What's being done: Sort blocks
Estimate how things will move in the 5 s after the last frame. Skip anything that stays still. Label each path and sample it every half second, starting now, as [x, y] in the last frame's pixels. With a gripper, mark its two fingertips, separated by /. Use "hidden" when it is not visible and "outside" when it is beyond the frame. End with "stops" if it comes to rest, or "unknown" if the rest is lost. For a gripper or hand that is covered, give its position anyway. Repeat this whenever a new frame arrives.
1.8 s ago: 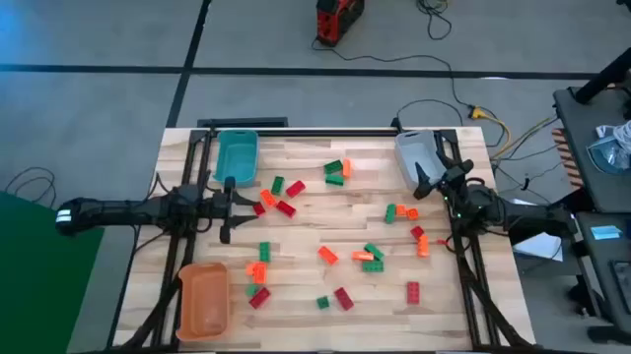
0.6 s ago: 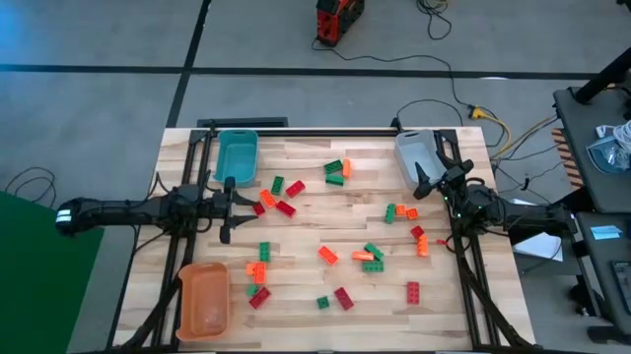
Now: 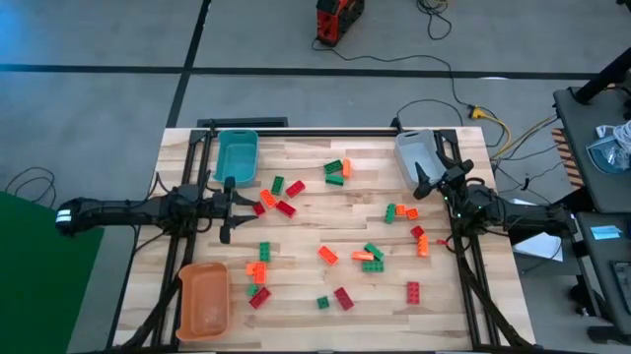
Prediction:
left gripper: [258, 204]/[258, 216] [258, 204]/[258, 216] [258, 204]/[258, 216] [258, 204]/[258, 216] [258, 202]/[258, 214] [255, 194]/[252, 206] [252, 189]/[249, 201] [249, 184]/[245, 196] [247, 179]/[243, 191] [248, 175]/[244, 185] [254, 174]/[252, 183]
right gripper: [415, 162]/[436, 151] [415, 162]/[436, 151] [415, 162]/[436, 151] [415, 162]/[436, 151] [415, 162]/[436, 151] [416, 161]/[436, 150] [421, 157]/[438, 146] [425, 154]/[439, 141] [428, 149]/[440, 137] [424, 143]/[437, 134] [419, 136]/[435, 131]

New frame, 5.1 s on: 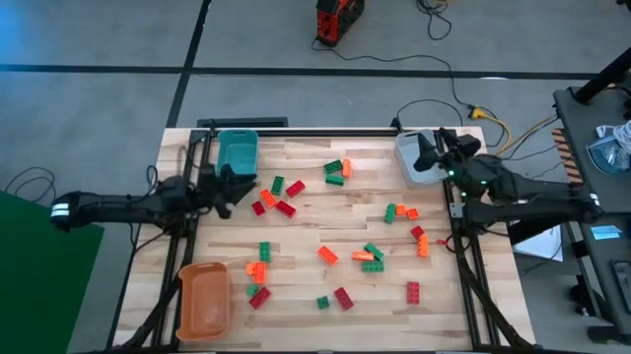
left gripper: [257, 175]/[256, 184] [252, 168]/[256, 179] [258, 174]/[262, 186] [263, 182]/[268, 195] [268, 192]/[273, 205] [284, 209]/[276, 224] [299, 197]/[293, 211] [303, 171]/[301, 184] [310, 186]/[307, 196] [288, 160]/[290, 166] [278, 157]/[286, 163]
right gripper: [418, 134]/[435, 130] [407, 133]/[432, 127] [404, 131]/[429, 125] [395, 139]/[419, 128] [395, 136]/[419, 126] [395, 134]/[418, 128] [393, 136]/[414, 129] [391, 137]/[410, 131] [399, 132]/[421, 122] [398, 129]/[417, 118] [398, 133]/[416, 119]

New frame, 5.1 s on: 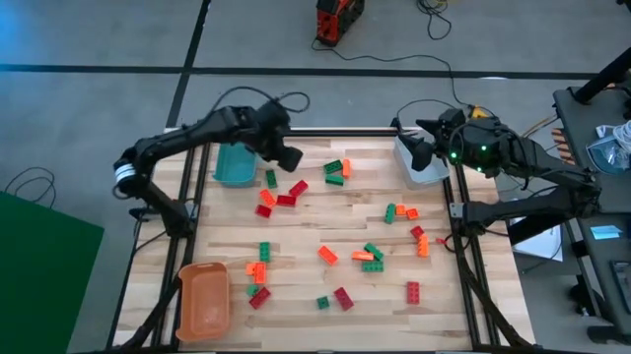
red block: [298, 189] [298, 189] [298, 189] [298, 189] [297, 189] [296, 180] [296, 164] [270, 167] [231, 217] [203, 272] [207, 283]
left gripper: [277, 157]/[286, 164] [286, 171]/[299, 181] [289, 178]/[302, 188] [290, 182]/[302, 191] [292, 185]/[302, 193] [293, 176]/[300, 184] [292, 160]/[300, 168] [266, 162]/[274, 170] [229, 212]/[233, 221] [204, 266]/[202, 278] [206, 275]/[204, 288]

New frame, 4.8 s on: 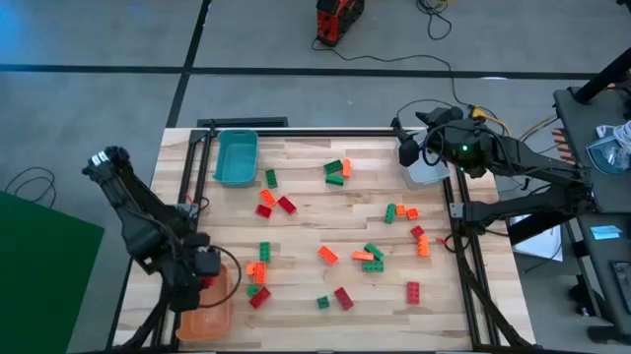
red block: [205, 281] [209, 286] [213, 291] stops
left gripper: [206, 275]/[204, 287] [206, 275]/[203, 290] [205, 275]/[202, 292] [217, 237]/[215, 254] [247, 191]/[250, 206] [264, 173]/[273, 186] [267, 163]/[279, 176] [262, 156]/[275, 168] [251, 157]/[264, 169] [242, 157]/[255, 169] [233, 157]/[246, 169]
right gripper: [396, 129]/[415, 113] [396, 129]/[415, 113] [396, 129]/[415, 113] [390, 129]/[410, 111] [381, 138]/[398, 120] [371, 152]/[384, 136] [361, 165]/[370, 148] [353, 173]/[359, 155] [345, 175]/[348, 158] [342, 179]/[345, 162] [339, 183]/[341, 167]

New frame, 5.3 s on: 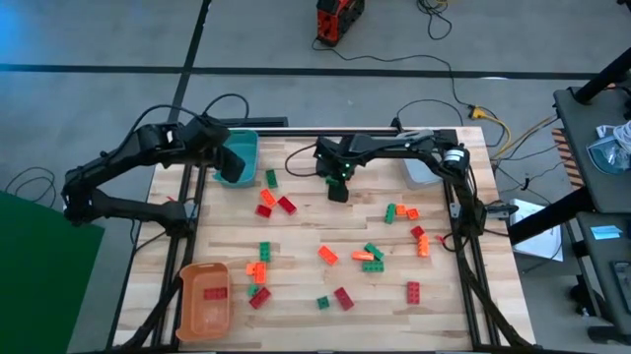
green block: [334, 180] [334, 180] [334, 187] [337, 175] [376, 162] [414, 148] [418, 163] [411, 166] stops
left gripper: [228, 157]/[241, 169] [228, 157]/[241, 169] [228, 157]/[241, 169] [231, 153]/[243, 166] [235, 147]/[245, 161] [240, 141]/[247, 155] [243, 138]/[249, 152] [243, 138]/[249, 152] [252, 133]/[261, 144] [269, 141]/[281, 152] [287, 166]/[295, 178]
right gripper: [337, 186]/[339, 169] [335, 190]/[336, 174] [335, 192]/[336, 182] [338, 180]/[339, 170] [376, 167]/[378, 157] [413, 153]/[416, 144] [417, 167]/[420, 158] [416, 168]/[422, 153] [420, 148]/[428, 132] [422, 144]/[431, 129] [409, 147]/[422, 135]

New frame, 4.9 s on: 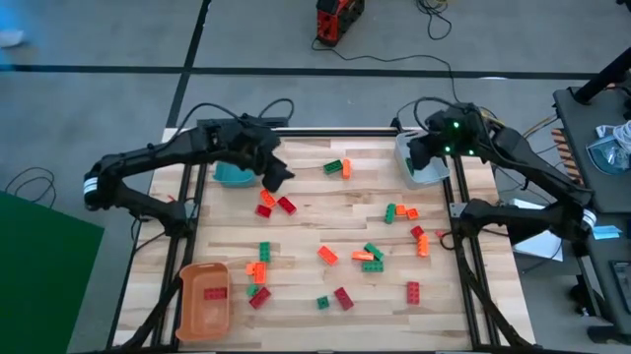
orange block: [327, 256] [327, 256] [327, 256] [327, 256] [327, 256] [327, 256] [327, 256] [325, 253] [322, 248] [320, 245] hidden
left gripper: [286, 164]/[295, 176] [290, 172]/[298, 184] [293, 177]/[299, 190] [320, 210]/[321, 227] [323, 234]/[323, 248] [326, 241]/[324, 254] [329, 247]/[324, 261] [328, 247]/[323, 260] [325, 243]/[320, 254] [310, 227]/[307, 237] [278, 193]/[278, 203]
right gripper: [409, 147]/[422, 135] [406, 148]/[420, 137] [404, 171]/[417, 157] [406, 177]/[419, 164] [410, 178]/[415, 167] [410, 180]/[416, 168] [410, 181]/[417, 168] [410, 181]/[417, 168] [410, 180]/[417, 167] [407, 178]/[415, 165] [400, 174]/[411, 161]

